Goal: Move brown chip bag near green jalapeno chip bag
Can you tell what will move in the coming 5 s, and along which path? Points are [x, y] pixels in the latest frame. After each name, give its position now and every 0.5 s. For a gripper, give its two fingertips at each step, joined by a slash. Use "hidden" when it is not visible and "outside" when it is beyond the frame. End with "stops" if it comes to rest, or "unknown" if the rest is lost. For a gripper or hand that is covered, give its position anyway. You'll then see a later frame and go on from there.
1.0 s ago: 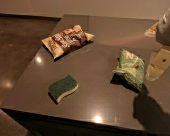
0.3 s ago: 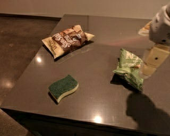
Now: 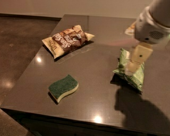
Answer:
robot gripper: [128, 74]/[126, 32] [109, 68]/[108, 31] [92, 61]/[92, 28] [87, 56]/[86, 25] [84, 53]/[81, 23] [82, 51]/[79, 22] [79, 49]/[76, 21] [82, 47]/[76, 21] [85, 45]/[76, 22] [85, 45]/[76, 23] [84, 44]/[77, 27]

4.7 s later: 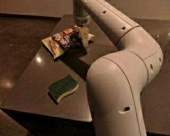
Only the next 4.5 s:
brown chip bag: [67, 41] [67, 41] [68, 40] [70, 38] [75, 36] [83, 38] [90, 39] [97, 41] [102, 44] [104, 47]
robot gripper: [85, 45]/[76, 23] [83, 43]/[78, 29] [82, 40]/[79, 32] [82, 35]/[80, 30] [84, 30]/[83, 26] [92, 30]/[91, 26] [100, 32]/[99, 28] [109, 34]/[108, 30] [114, 39]/[114, 31] [117, 45]/[117, 29]

